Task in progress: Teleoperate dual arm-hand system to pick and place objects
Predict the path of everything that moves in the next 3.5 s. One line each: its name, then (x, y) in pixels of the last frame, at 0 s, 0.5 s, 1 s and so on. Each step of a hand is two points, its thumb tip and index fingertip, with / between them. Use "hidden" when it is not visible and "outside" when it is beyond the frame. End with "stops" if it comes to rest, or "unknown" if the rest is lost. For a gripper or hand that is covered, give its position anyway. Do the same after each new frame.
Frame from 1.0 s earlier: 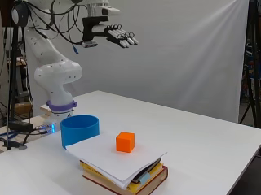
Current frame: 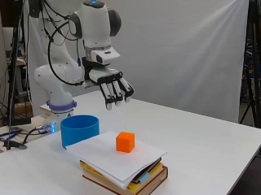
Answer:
orange cube: (125, 142) (125, 142) (125, 142) (126, 142) (133, 105) (97, 63) (87, 95) (82, 129)
five-fingered robot hand: (127, 89)/(128, 100) (136, 85)/(143, 93) (136, 93)/(143, 98) (138, 126)/(139, 136) (138, 98)/(140, 100) (101, 56)/(105, 56) (91, 90)/(93, 92) (98, 101)/(97, 112)

